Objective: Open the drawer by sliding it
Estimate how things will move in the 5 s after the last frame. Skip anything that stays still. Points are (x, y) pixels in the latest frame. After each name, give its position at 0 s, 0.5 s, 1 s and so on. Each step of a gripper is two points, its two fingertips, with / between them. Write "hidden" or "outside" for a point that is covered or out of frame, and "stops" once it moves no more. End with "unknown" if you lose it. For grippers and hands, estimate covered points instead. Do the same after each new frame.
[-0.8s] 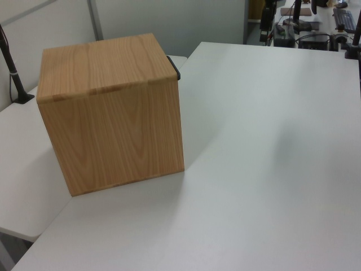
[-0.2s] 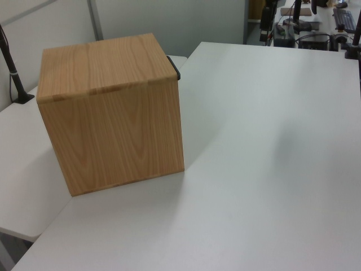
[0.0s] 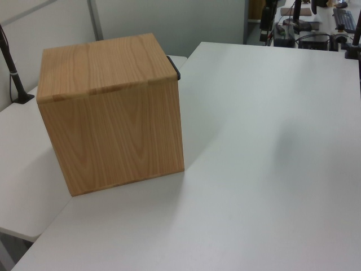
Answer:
gripper: (268, 31)/(263, 41) (268, 31)/(263, 41) (268, 31)/(263, 41) (269, 32)/(264, 42) (270, 34)/(265, 44) (250, 38)/(232, 43) (214, 53)/(195, 44) (193, 67)/(180, 59) (187, 73)/(173, 64) (179, 75)/(168, 68) (174, 64)/(174, 63)

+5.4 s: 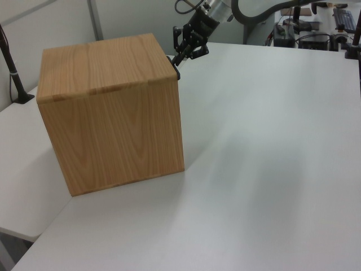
wooden drawer with black handle: (115, 86) (115, 86) (116, 86) (131, 84) (149, 81) (162, 79) (175, 77) (185, 75) stops
gripper: (176, 65)/(173, 63) (176, 67)/(172, 65) (176, 67)/(173, 65) (190, 65)/(187, 63) (206, 62)/(203, 61) (220, 59)/(217, 59) (231, 57)/(228, 56) (243, 53)/(236, 53) (258, 42)/(236, 43) (272, 26)/(254, 31) (275, 24)/(266, 33)

